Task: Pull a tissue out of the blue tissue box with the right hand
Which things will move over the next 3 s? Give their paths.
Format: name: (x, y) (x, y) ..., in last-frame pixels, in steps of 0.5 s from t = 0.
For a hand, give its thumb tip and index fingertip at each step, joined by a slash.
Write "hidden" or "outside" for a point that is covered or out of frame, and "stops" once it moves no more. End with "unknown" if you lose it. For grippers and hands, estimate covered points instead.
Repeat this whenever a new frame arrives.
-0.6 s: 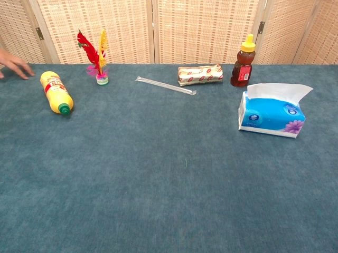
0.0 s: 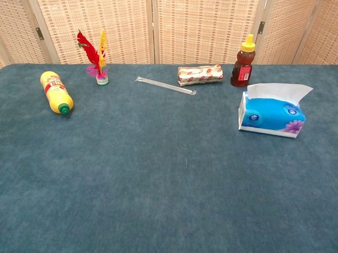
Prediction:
white tissue: (278, 94) (278, 94) (277, 94) (276, 91) (290, 92) (304, 149) (298, 186)
right robot hand: outside (312, 95)/(302, 70) (292, 98)/(293, 86) (287, 81)/(290, 78) (290, 43)/(294, 38) outside outside

